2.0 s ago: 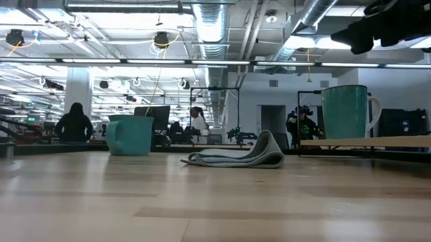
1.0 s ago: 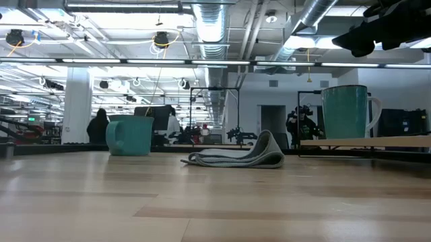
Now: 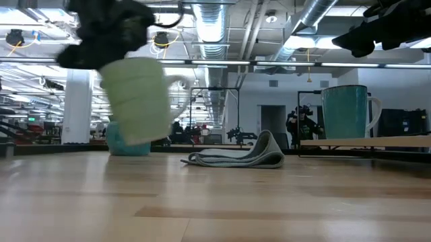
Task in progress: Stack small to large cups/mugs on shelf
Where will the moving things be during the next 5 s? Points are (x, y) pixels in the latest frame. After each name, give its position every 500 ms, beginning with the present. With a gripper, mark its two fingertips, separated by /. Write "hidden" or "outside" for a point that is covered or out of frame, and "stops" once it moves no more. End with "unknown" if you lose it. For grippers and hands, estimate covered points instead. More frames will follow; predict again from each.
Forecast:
light green mug: (141, 100) (171, 95) (201, 90) (217, 111) (233, 131) (237, 132) stops
robot's left gripper: (121, 91)/(121, 91) (182, 69)/(182, 69) (183, 88)/(183, 88) (209, 107)/(209, 107) (221, 123)/(221, 123) (221, 123)/(224, 123) (221, 124)/(226, 122) (217, 119)/(228, 113) (220, 64)/(229, 55) outside outside
robot's right gripper: (348, 34)/(331, 42) (347, 33)/(331, 43) (344, 24)/(329, 37) (341, 27)/(328, 40) (342, 31)/(329, 43) (343, 34)/(329, 46) (343, 36)/(330, 48) (343, 36)/(330, 48) (343, 36)/(330, 48) (342, 31)/(329, 45) (342, 31)/(329, 45)

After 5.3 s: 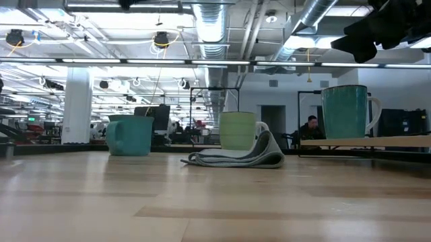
robot's left gripper: outside (137, 38)/(135, 25) (135, 51)/(132, 39) (134, 56)/(132, 44) (132, 65)/(129, 55) (133, 61)/(130, 52) (132, 64)/(129, 56) (131, 67)/(129, 60) (131, 69)/(128, 63) stops
robot's right gripper: (342, 32)/(329, 45) (341, 28)/(329, 42) (332, 5)/(321, 22) (283, 12)/(284, 26) (256, 11)/(257, 21) (243, 54)/(246, 59) (239, 78)/(244, 81) (240, 101)/(245, 104) (241, 107)/(249, 110) (244, 109)/(253, 112) (243, 113)/(252, 116)

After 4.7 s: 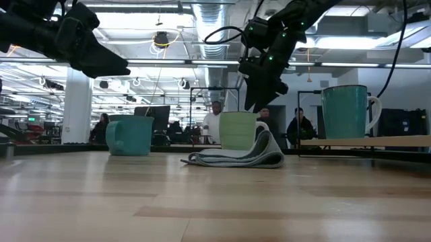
light green mug: (239, 132) (239, 132) (239, 132) (239, 132) (239, 132) (241, 132) (243, 132) (246, 121) (249, 106) (252, 91) (299, 75)
robot's left gripper: (130, 71)/(127, 65) (130, 72)/(127, 65) (129, 73)/(126, 67) (129, 73)/(126, 67) (129, 74)/(126, 68) (129, 74)/(126, 68) (129, 75)/(125, 68) (129, 75)/(125, 69) (128, 77)/(124, 71) (126, 80)/(123, 73) (126, 80)/(122, 73)
robot's right gripper: (244, 109)/(252, 112) (242, 121)/(251, 122) (241, 121)/(251, 122) (241, 121)/(250, 122) (242, 121)/(250, 122) (245, 122)/(247, 122) (245, 121)/(245, 121) (245, 120)/(245, 120) (246, 107)/(246, 107) (251, 82)/(251, 82) (296, 66)/(296, 67)

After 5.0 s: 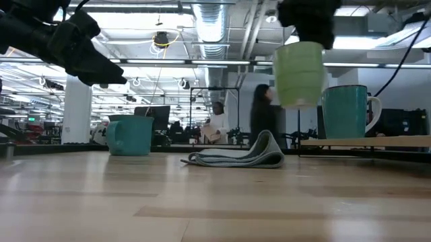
light green mug: (299, 75) (341, 85) (358, 94) (375, 102) (384, 108) stops
robot's left gripper: (126, 80)/(122, 73) (129, 74)/(126, 65) stops
robot's right gripper: (296, 66)/(296, 67) (339, 76)/(339, 76) (368, 82)/(368, 82) (378, 86)/(378, 86) (382, 94)/(382, 94) (379, 93)/(385, 95) (378, 93)/(384, 94) (375, 78)/(381, 81) (333, 25)/(337, 33) outside outside

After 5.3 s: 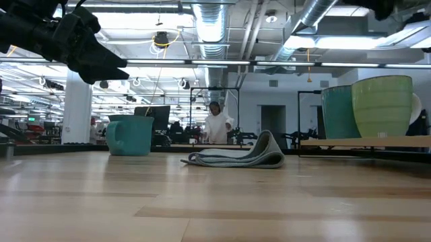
robot's left gripper: (128, 75)/(126, 65) (128, 75)/(126, 66) (128, 75)/(126, 66) (127, 78)/(124, 69) (129, 71)/(127, 60) (130, 14)/(125, 2) (130, 49)/(128, 45) (131, 92)/(131, 87) (133, 123)/(133, 122) stops
robot's right gripper: outside (348, 13)/(347, 16) (337, 36)/(336, 39) (330, 59)/(330, 62) (330, 58)/(330, 61) (330, 58)/(330, 61) (330, 58)/(330, 61) (330, 59)/(330, 62) stops

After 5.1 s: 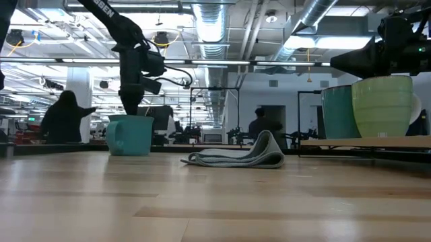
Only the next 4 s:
short solid teal mug: (129, 135) (129, 135) (123, 135) (134, 134) (158, 96) (171, 65) (187, 64) (203, 71) (200, 63)
robot's left gripper: (132, 123)/(132, 122) (132, 132)/(128, 134) (127, 132)/(127, 132) (127, 132)/(127, 132) (151, 99)/(151, 99) (155, 76)/(155, 75) (159, 65)/(160, 65) (171, 82)/(172, 82) (170, 77)/(171, 76)
robot's right gripper: (330, 62)/(329, 65) (330, 62)/(329, 65) (329, 65)/(329, 68) (329, 65)/(329, 68) (329, 65)/(329, 68) (329, 65)/(329, 68) (330, 63)/(329, 67) (330, 62)/(329, 66) (328, 69)/(327, 73)

